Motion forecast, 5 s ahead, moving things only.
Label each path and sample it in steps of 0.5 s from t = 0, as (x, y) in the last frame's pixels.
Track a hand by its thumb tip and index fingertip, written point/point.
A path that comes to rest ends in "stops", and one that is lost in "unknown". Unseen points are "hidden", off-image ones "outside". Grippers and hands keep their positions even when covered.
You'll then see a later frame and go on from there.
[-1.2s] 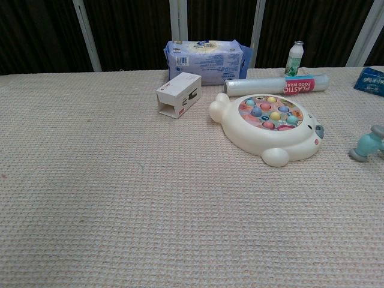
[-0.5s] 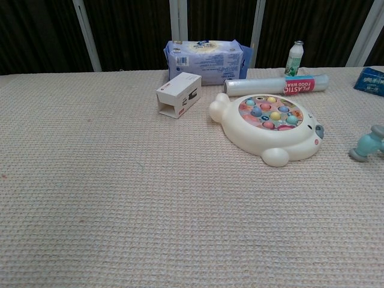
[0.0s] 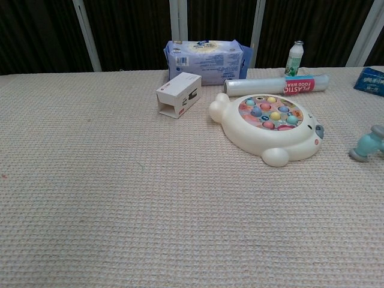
teal toy hammer: (375, 145) (375, 145) (375, 145) (376, 146) (376, 144) (373, 132) (349, 96) (308, 92) (306, 102) (307, 99) (319, 99)
right hand: outside (383, 147)/(368, 119) (383, 150)/(367, 133) (380, 151)/(369, 137) (376, 151)/(372, 136) (373, 138)/(369, 124) (352, 99)/(343, 88) (309, 93)/(299, 81) (307, 103)/(296, 89) (308, 100)/(297, 87) (321, 100)/(310, 87)

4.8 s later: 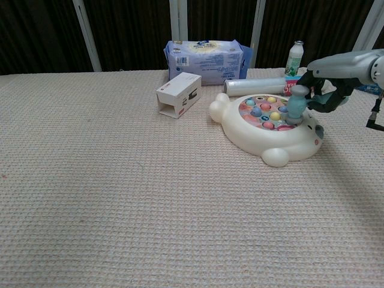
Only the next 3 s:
teal toy hammer: (307, 104) (338, 93) (356, 119) (367, 132) (371, 136) stops
right hand: (308, 104)/(297, 91) (341, 94)/(330, 81) (360, 121)/(350, 108) (371, 134)/(361, 120) (377, 139)/(365, 124) (382, 139)/(362, 116) outside

